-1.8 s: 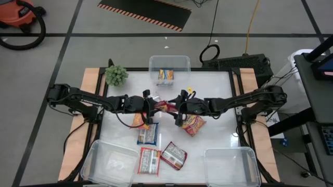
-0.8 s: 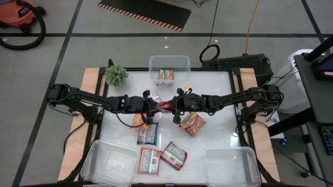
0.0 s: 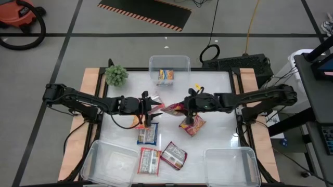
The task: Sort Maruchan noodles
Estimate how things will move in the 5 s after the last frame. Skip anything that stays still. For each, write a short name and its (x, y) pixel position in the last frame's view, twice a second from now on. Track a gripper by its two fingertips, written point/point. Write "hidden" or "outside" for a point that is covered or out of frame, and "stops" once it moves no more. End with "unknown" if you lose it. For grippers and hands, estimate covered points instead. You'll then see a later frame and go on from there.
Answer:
maroon Maruchan noodle packet: (174, 110) (195, 123) (209, 136) (217, 150) (219, 158) (218, 159) (218, 163) (219, 170) stops
robot's right gripper: (176, 111)/(176, 107) (195, 122)/(195, 118) (212, 136)/(211, 133) (216, 152)/(215, 149) (216, 158)/(215, 154) (216, 161)/(215, 156) (218, 161)/(217, 155) (213, 151)/(212, 147) (197, 126)/(197, 120) (186, 102)/(187, 97) (184, 107)/(185, 101)

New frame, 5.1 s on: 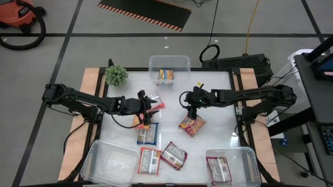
robot's left gripper: (157, 102)/(159, 110) (155, 103)/(157, 112) (152, 106)/(154, 115) (150, 107)/(152, 115) (149, 109)/(151, 117) (149, 109)/(151, 117) (148, 111)/(150, 119) (147, 108)/(150, 116) (148, 105)/(151, 113) (148, 101)/(151, 108) (148, 99)/(151, 106)
robot's right gripper: (182, 107)/(184, 102) (179, 110)/(181, 105) (170, 114)/(171, 109) (166, 112)/(167, 107) (163, 109)/(166, 102) (163, 106)/(164, 102) (163, 102)/(163, 102) (162, 98)/(162, 98) (161, 101)/(161, 101) stops

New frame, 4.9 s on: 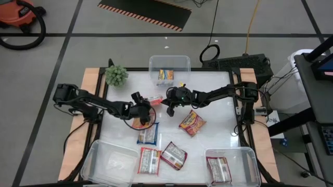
red-orange Maruchan noodle packet: (151, 101) (152, 101) (152, 102) (143, 110) (134, 121) (123, 138) (112, 155) (110, 160) (110, 164) (111, 166) (111, 167)
robot's left gripper: (148, 99)/(151, 107) (150, 99)/(152, 105) (151, 101)/(152, 105) (144, 100)/(146, 104) (129, 118)/(130, 122) (113, 138)/(112, 143) (110, 151)/(109, 156) (106, 157)/(106, 162) (106, 157)/(106, 163) (101, 159)/(101, 167) (118, 146)/(116, 155)
robot's right gripper: (161, 101)/(161, 101) (162, 102)/(162, 102) (163, 99)/(163, 98) (173, 95)/(174, 91) (179, 104)/(179, 100) (181, 109)/(182, 105) (181, 117)/(181, 113) (181, 117)/(181, 113) (179, 117)/(179, 113) (178, 116)/(178, 112) (178, 112)/(178, 109)

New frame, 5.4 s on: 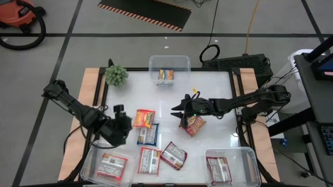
maroon Maruchan noodle packet: (193, 123) (193, 123) (193, 123) (193, 123) (193, 123) (192, 123) (191, 123) (190, 120) (187, 114) (183, 109) (181, 111)
robot's left gripper: (133, 118)/(133, 126) (146, 114)/(146, 122) (150, 116)/(150, 124) (149, 125)/(148, 133) (150, 124)/(149, 132) (153, 117)/(152, 126) (155, 115)/(154, 123) (156, 109)/(157, 118) (157, 110)/(158, 118) (157, 110)/(159, 118) (163, 112)/(165, 120)
robot's right gripper: (170, 113)/(171, 110) (168, 112)/(169, 107) (188, 114)/(190, 110) (201, 118)/(203, 111) (205, 124)/(206, 116) (204, 126)/(205, 118) (203, 125)/(204, 122) (200, 118)/(200, 118) (194, 108)/(194, 107) (187, 104)/(187, 104) (185, 106)/(185, 106)

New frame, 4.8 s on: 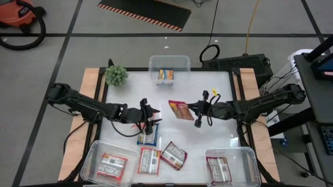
maroon Maruchan noodle packet: (181, 110) (182, 113) (182, 115) (183, 115) (184, 116) (183, 118) (182, 120) (179, 122) (177, 123) stops
robot's left gripper: (160, 112)/(162, 119) (166, 114)/(167, 123) (175, 116)/(175, 127) (178, 114)/(180, 124) (182, 114)/(183, 125) (183, 112)/(185, 121) (184, 115)/(185, 120) (176, 122)/(176, 127) (173, 122)/(173, 127) stops
robot's right gripper: (186, 106)/(186, 106) (185, 107)/(185, 107) (190, 109)/(190, 109) (190, 108)/(190, 108) (190, 108)/(190, 108) (189, 107)/(189, 107) (188, 107)/(188, 107) (195, 114)/(196, 111) (181, 121)/(182, 117) (175, 121)/(176, 116) (176, 126)/(177, 117)

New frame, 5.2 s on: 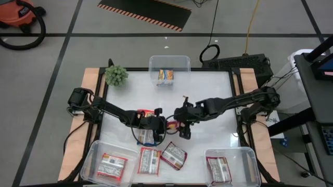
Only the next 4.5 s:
maroon Maruchan noodle packet: (176, 125) (176, 125) (176, 125) (175, 126) (178, 130) (191, 143) (204, 151) (218, 154) (224, 162) (221, 169)
robot's left gripper: (170, 123)/(170, 128) (170, 123)/(170, 128) (171, 124)/(170, 129) (171, 127)/(171, 132) (173, 127)/(173, 136) (166, 123)/(167, 134) (165, 126)/(165, 137) (164, 127)/(164, 139) (163, 131)/(162, 143) (162, 135)/(161, 146)
robot's right gripper: (177, 130)/(178, 120) (175, 130)/(177, 120) (175, 129)/(176, 121) (175, 129)/(175, 125) (179, 131)/(179, 127) (191, 144)/(192, 140) (215, 153)/(216, 150) (233, 154)/(234, 151) (229, 165)/(230, 162) (225, 172)/(226, 169)

